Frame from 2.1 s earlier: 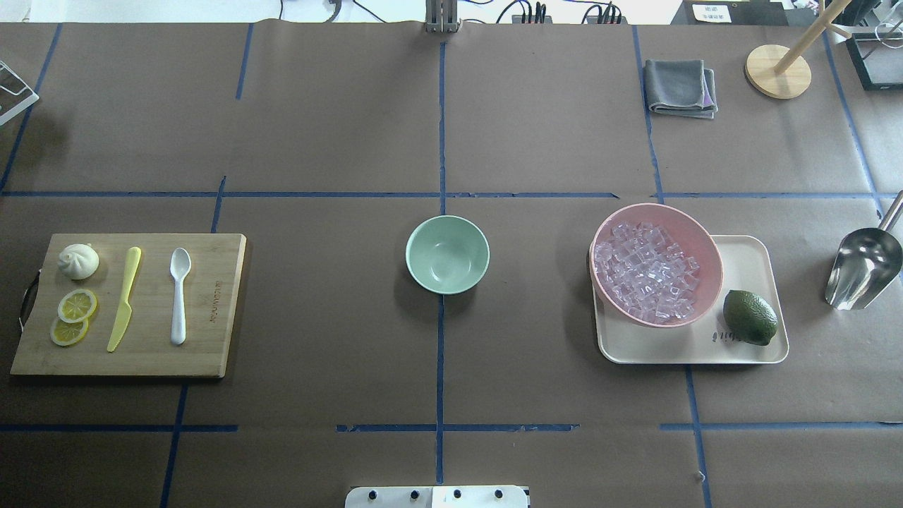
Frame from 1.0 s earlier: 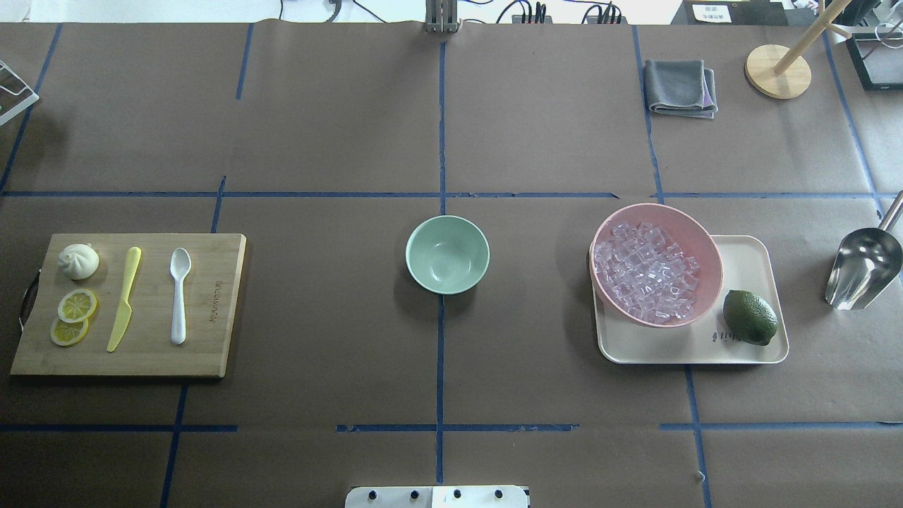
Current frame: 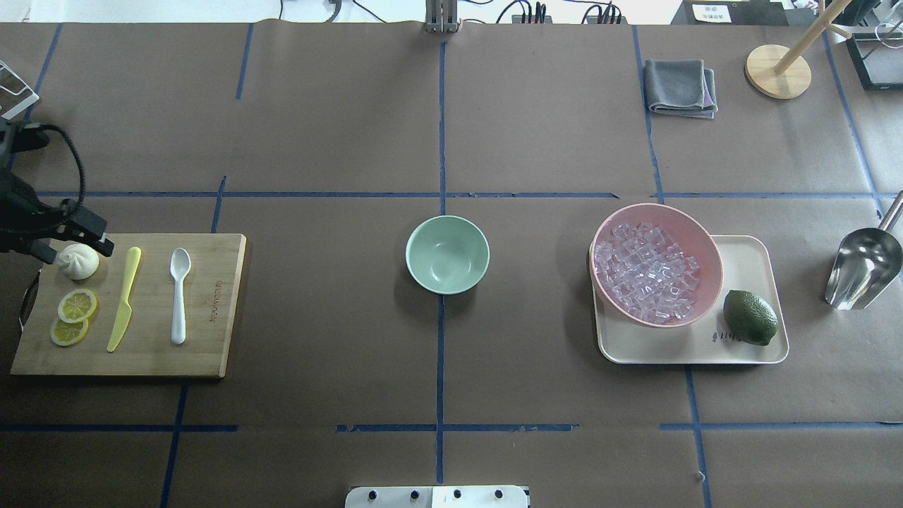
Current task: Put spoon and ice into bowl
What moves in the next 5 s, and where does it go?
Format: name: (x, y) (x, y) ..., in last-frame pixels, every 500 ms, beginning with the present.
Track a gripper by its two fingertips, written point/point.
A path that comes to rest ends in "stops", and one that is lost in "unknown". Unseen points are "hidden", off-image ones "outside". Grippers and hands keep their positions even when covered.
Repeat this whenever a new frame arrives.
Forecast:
white plastic spoon: (179, 292) (179, 292) (179, 292) (179, 292) (179, 294) (187, 291) (207, 281) (305, 254) (411, 271) (430, 271) (450, 271)
robot's left gripper: (54, 259)/(109, 252) (123, 284)/(179, 278) (152, 300)/(207, 294) (156, 304)/(201, 299) (169, 305)/(190, 302) (181, 302)/(192, 301) (204, 291)/(215, 289) (303, 261)/(313, 258) (403, 274)/(413, 271) (445, 276)/(455, 273) (442, 277)/(461, 272)

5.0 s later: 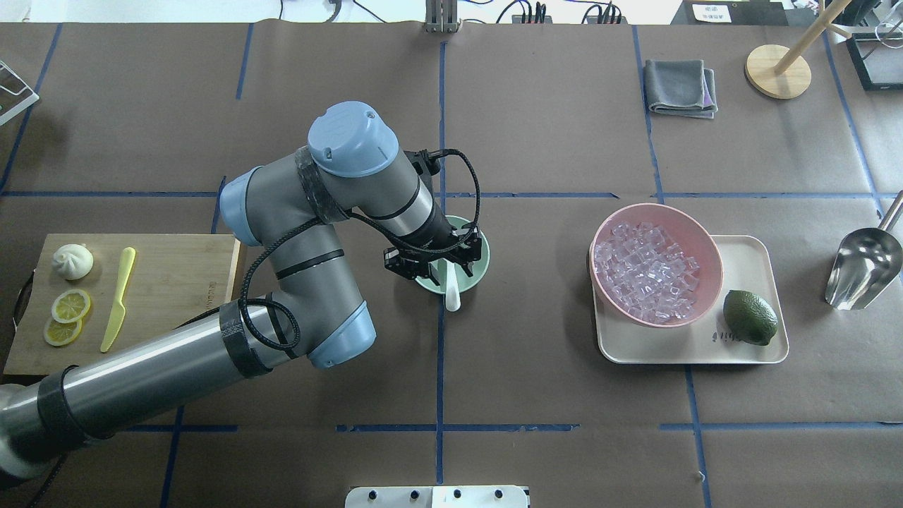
clear ice cube: (655, 272) (655, 272) (655, 272) (655, 272) (655, 272) (655, 272) (655, 272) (653, 272) (593, 263) (508, 256) (450, 257)
robot's left gripper: (442, 277)/(461, 272) (404, 245)/(439, 232) (303, 227)/(343, 208) (224, 225)/(273, 197) (199, 232)/(251, 205) (198, 233)/(249, 206) (197, 233)/(249, 206) (195, 234)/(247, 207) stops
robot's right gripper: outside (887, 211)/outside (740, 196)/(797, 207) (632, 238)/(686, 257) (628, 252)/(678, 272) (635, 257)/(679, 275) (636, 262)/(675, 279) (645, 270)/(661, 276) (599, 257)/(614, 264) (482, 252)/(496, 261) (445, 252)/(459, 261)

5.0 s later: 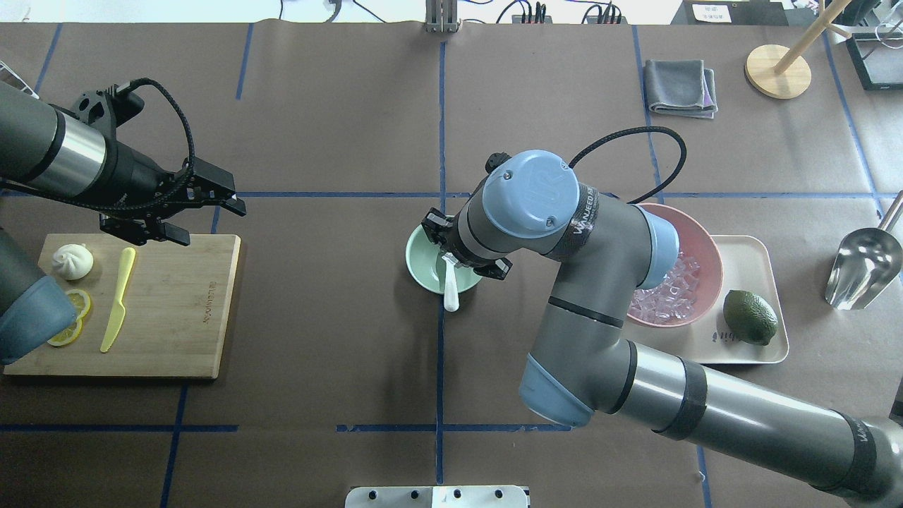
robot's left gripper: (191, 237)/(242, 211) (186, 238)/(237, 212) (68, 263)/(123, 253) outside outside outside outside outside outside outside outside
robot's right gripper: (445, 252)/(459, 261) (437, 238)/(481, 267) (559, 208)/(608, 235) (781, 225)/(836, 234) outside outside outside stops

